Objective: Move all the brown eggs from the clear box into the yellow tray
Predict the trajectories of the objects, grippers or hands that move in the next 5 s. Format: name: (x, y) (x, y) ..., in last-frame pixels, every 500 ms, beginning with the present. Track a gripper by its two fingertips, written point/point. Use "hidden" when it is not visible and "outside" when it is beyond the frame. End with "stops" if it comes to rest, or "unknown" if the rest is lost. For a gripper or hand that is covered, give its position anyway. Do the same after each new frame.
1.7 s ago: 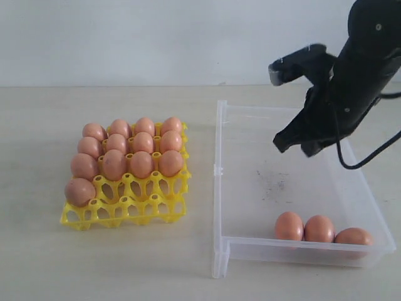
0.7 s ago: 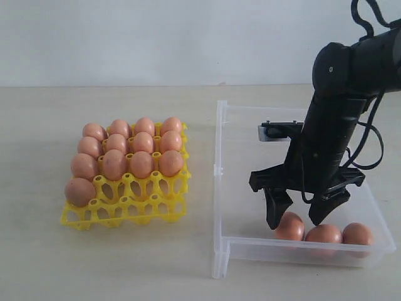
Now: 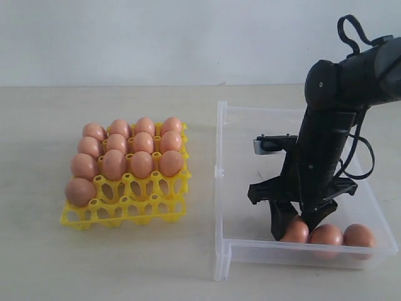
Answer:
brown egg: (294, 233) (279, 158) hidden hidden (115, 151) hidden hidden hidden hidden hidden (112, 189)
robot's right gripper: (277, 235)/(302, 233) (254, 136)/(276, 130) (252, 116)/(274, 110) (132, 133)/(150, 111) (94, 168)/(111, 148) (92, 177)/(109, 161) (90, 180)/(107, 165) (94, 183)/(113, 165) (99, 145)/(119, 123) (208, 63)/(208, 63) (285, 116)/(285, 116)

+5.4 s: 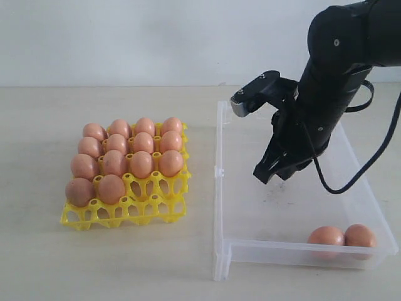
brown egg: (326, 241) (326, 242) (324, 242) (302, 241) (287, 240) (291, 236) (288, 224) (290, 234) (314, 243) (331, 233) (330, 231)
robot's right gripper: (281, 172)/(281, 172) (329, 230)/(329, 230) (342, 225)/(349, 212) (330, 233)/(360, 207) (312, 242)/(348, 222) (327, 235)/(348, 218) (308, 227)/(325, 210) (275, 228)/(287, 209) (309, 240)/(326, 222) (319, 238)/(343, 209) (312, 250)/(338, 224)

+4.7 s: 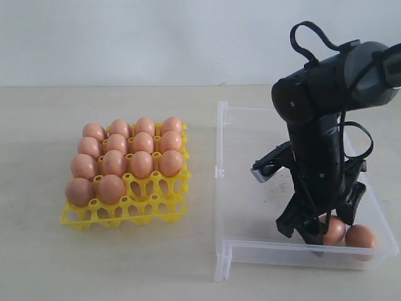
brown egg: (331, 231) (330, 231) (330, 230) (330, 236) (324, 232) (320, 223) (325, 224) (330, 224) (320, 229) (310, 233) (300, 238)
brown egg: (361, 241) (361, 241) (361, 241) (361, 242) (355, 248) (341, 245) (348, 249) (355, 253) (348, 248) (341, 243) (333, 238)
robot's right gripper: (318, 250)/(345, 223) (315, 248)/(336, 219) (319, 244)/(346, 217) (314, 249)/(343, 227) (317, 250)/(351, 230) (305, 246)/(334, 221) (312, 246)/(329, 220) (332, 251)/(350, 217) (314, 263)/(340, 234) (264, 229)/(289, 216) (272, 232)/(292, 215)

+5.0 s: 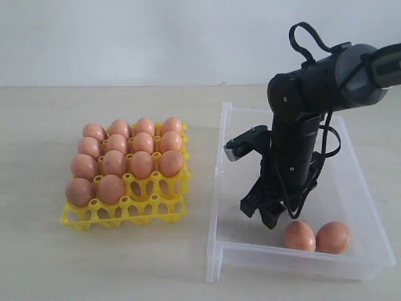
brown egg: (300, 238) (306, 224) (305, 213) (316, 213) (336, 215) (345, 214) (334, 217) (316, 197) (236, 144) (165, 141) (120, 180)
brown egg: (333, 238) (349, 241) (355, 243) (355, 243) (355, 243) (355, 242) (352, 242) (347, 241) (346, 242) (349, 241) (353, 238)
robot's right gripper: (272, 232)/(292, 215) (282, 200)/(291, 193) (289, 183)/(289, 182) (294, 213)/(319, 190) (320, 218)/(345, 197) (327, 222)/(352, 201) (313, 224)/(337, 205) (314, 223)/(335, 207) (211, 135)/(233, 125) (139, 164)/(152, 146) (106, 188)/(119, 170)

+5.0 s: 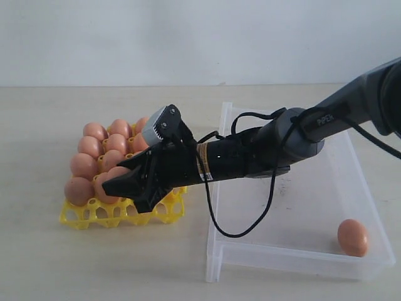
brown egg: (120, 180) (123, 179) (130, 182) (136, 186) stops
brown egg: (353, 238) (353, 238) (353, 238) (353, 238) (353, 238) (353, 238) (352, 239) (351, 242) (351, 243) (361, 246) (365, 248)
clear plastic box: (296, 193) (296, 193) (296, 193) (296, 193) (296, 193) (296, 193) (296, 193) (296, 193) (296, 193) (306, 195) (308, 196)
robot's right gripper: (106, 188)/(119, 170) (112, 185)/(126, 169) (110, 184)/(128, 168) (125, 123)/(136, 114) (265, 48)/(265, 48) (366, 174)/(366, 174) (338, 236)/(373, 220) (330, 252)/(363, 237) (332, 250)/(358, 235) (346, 259)/(377, 234) (351, 253)/(369, 234)

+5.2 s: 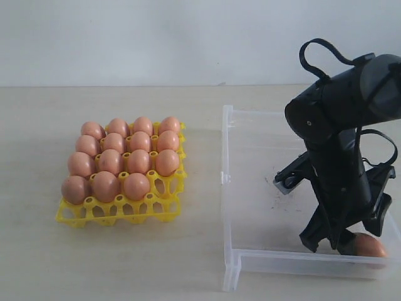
brown egg: (366, 249) (374, 257) (320, 213) (295, 199) (260, 181) (223, 161) (185, 142) (163, 156) (151, 168) (151, 165) (152, 164)
robot's right gripper: (351, 256)/(374, 233) (359, 268)/(378, 246) (304, 220)/(323, 205) (268, 191)/(288, 179) (247, 178)/(267, 169) (229, 132)/(250, 126) (171, 134)/(188, 119) (138, 158)/(152, 144) (140, 163)/(155, 152) stops

